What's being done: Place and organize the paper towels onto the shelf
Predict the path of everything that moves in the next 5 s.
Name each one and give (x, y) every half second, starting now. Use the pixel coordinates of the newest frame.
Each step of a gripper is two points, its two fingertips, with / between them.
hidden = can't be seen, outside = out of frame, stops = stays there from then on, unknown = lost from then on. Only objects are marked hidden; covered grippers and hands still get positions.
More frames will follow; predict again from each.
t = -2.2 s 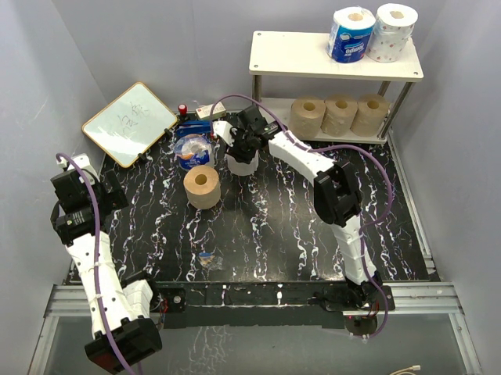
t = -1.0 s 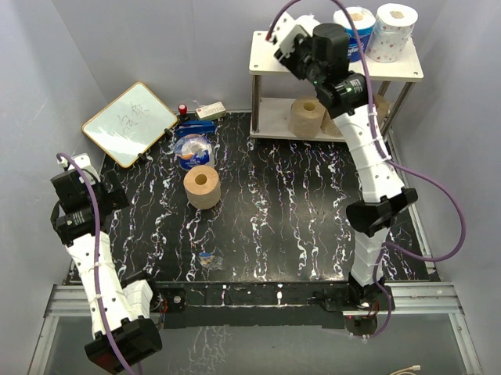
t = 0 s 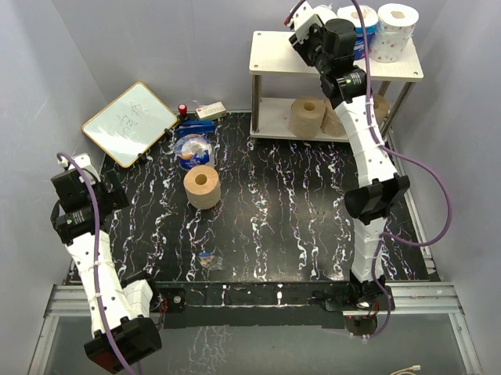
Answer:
brown paper roll: (202, 187) (202, 187) (202, 187) (202, 187) (202, 187) (202, 187) (202, 187) (203, 186) (216, 169) (251, 131) (276, 110)
robot's right gripper: (306, 41)/(315, 34) (303, 35)/(320, 21) (257, 72)/(279, 40) (234, 205)/(234, 177) (205, 205)/(202, 178) (198, 207)/(195, 181) (198, 202)/(196, 177) (201, 201)/(200, 185) (210, 186)/(210, 180) (260, 128)/(262, 122) (267, 117)/(270, 111)

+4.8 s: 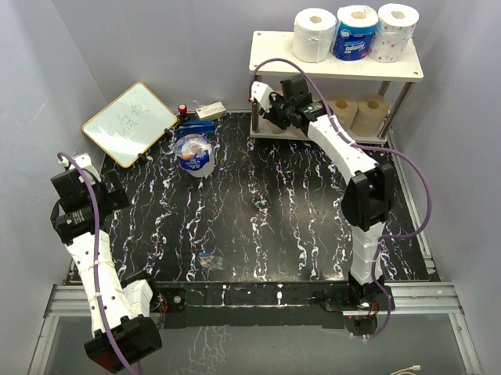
brown paper roll: (277, 112) (274, 106) (273, 104) (274, 100) (274, 109) (274, 114) stops
robot's left gripper: (92, 207)/(123, 196) (92, 207)/(123, 196) (92, 207)/(123, 196) (92, 207)/(123, 196) (92, 208)/(123, 196) (92, 208)/(123, 196) (92, 208)/(123, 196) (93, 208)/(123, 196) (94, 206)/(123, 196) (110, 168)/(137, 163) (172, 135)/(193, 146)
robot's right gripper: (273, 120)/(275, 115) (267, 112)/(270, 107) (268, 112)/(271, 107) (270, 107)/(272, 102) (271, 116)/(274, 111) (272, 120)/(275, 116) (269, 120)/(271, 116) (265, 119)/(276, 103) (272, 120)/(290, 97) (303, 201)/(320, 180) (318, 202)/(340, 186)

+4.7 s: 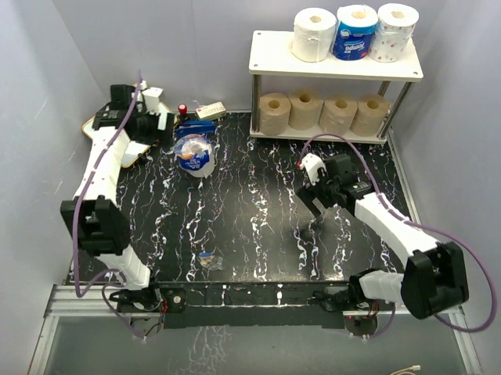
white paper roll: (196, 158) (196, 158) (196, 158) (196, 158) (197, 158) (200, 158) (202, 153) (219, 121) (238, 72) (251, 47) (258, 46)
blue and clear plastic wrapper: (194, 154) (194, 154) (194, 154) (194, 154) (196, 156) (199, 156) (201, 151) (217, 118) (236, 65) (248, 38) (256, 38)
robot's left gripper: (147, 140)/(172, 145) (191, 142)/(211, 156) (199, 144)/(218, 160) (199, 149)/(217, 165) (200, 156)/(214, 169) (204, 154)/(212, 161) (208, 157)/(211, 160) (223, 130)/(225, 134) (238, 70)/(241, 76) (260, 61)/(264, 66) (263, 51)/(268, 55)
robot's right gripper: (310, 207)/(330, 188) (321, 204)/(343, 190) (318, 207)/(339, 193) (317, 207)/(338, 193) (317, 208)/(338, 194) (316, 209)/(337, 196) (315, 210)/(336, 196) stops

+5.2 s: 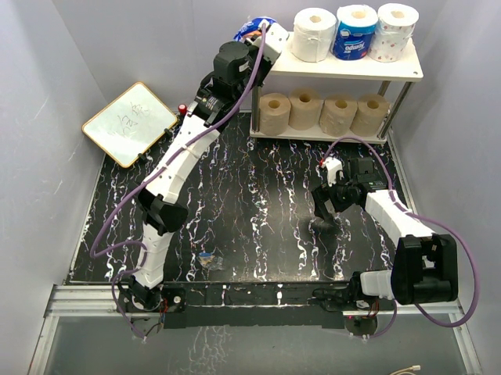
white paper roll: (258, 47) (261, 64) (240, 91) (240, 108) (247, 114) (247, 118) (245, 118) (243, 120) (243, 123) stops
blue and clear plastic wrapper: (256, 40) (254, 62) (230, 89) (229, 107) (236, 114) (236, 117) (234, 117) (232, 119) stops
robot's left gripper: (264, 53)/(269, 57) (265, 72)/(270, 76) (223, 83)/(228, 85) (236, 107)/(239, 107) (238, 111)/(240, 110) (237, 114)/(239, 113) (236, 114)/(238, 114) (234, 115)/(236, 115) stops
robot's right gripper: (315, 213)/(336, 200) (310, 191)/(329, 177) (305, 145)/(308, 132) (302, 111)/(299, 108) (271, 119)/(268, 118) (266, 116)/(264, 116) (261, 116)/(259, 117) (259, 119)/(256, 119) (258, 125)/(255, 126) (262, 131)/(258, 130) (265, 136)/(260, 133)

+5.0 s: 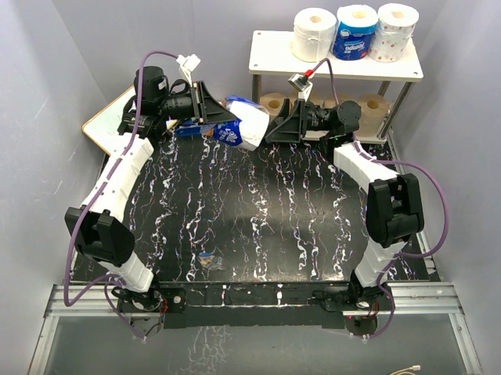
white paper roll: (247, 125) (247, 122) (246, 119) (245, 118) (255, 112) (291, 88) (311, 79) (344, 49) (309, 11) (240, 80) (262, 107)
blue and clear plastic wrapper: (233, 122) (233, 120) (231, 117) (231, 116) (234, 104) (244, 131) (249, 182) (251, 189) stops
robot's left gripper: (235, 118)/(236, 117) (235, 116)/(236, 115) (234, 114)/(236, 113) (233, 112)/(234, 112) (227, 108)/(238, 110) (197, 64)/(221, 75) (154, 96)/(184, 106) (118, 110)/(151, 118) (100, 122)/(134, 128) (90, 134)/(126, 140) (92, 138)/(127, 144)
robot's right gripper: (265, 137)/(260, 133) (267, 131)/(261, 127) (262, 125)/(257, 124) (253, 125)/(252, 124) (259, 122)/(258, 120) (299, 95)/(298, 92) (323, 93)/(323, 90) (359, 78)/(360, 72) (334, 16)/(338, 9) (252, 98)/(255, 90) (281, 117)/(280, 109)

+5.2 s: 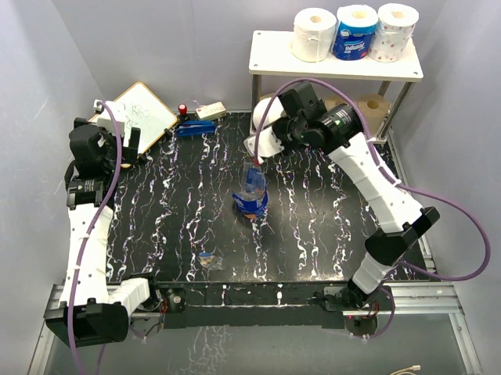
white paper roll: (270, 116) (284, 139) (285, 200) (265, 209) stops
blue and clear plastic wrapper: (251, 193) (251, 193) (251, 193) (238, 187) stops
robot's left gripper: (92, 137)/(128, 143) (95, 141)/(131, 145) (101, 149)/(135, 153) (103, 155)/(137, 158) (103, 166)/(136, 168) (89, 184)/(122, 177) (89, 200)/(122, 191) (93, 200)/(125, 191) stops
robot's right gripper: (292, 129)/(288, 121) (308, 131)/(303, 125) (302, 205)/(296, 201) (291, 209)/(271, 188) (285, 205)/(282, 174) (259, 215)/(261, 186) (254, 214)/(256, 188) (262, 217)/(264, 191) (262, 216)/(263, 194) (263, 220)/(263, 200) (263, 215)/(263, 209)

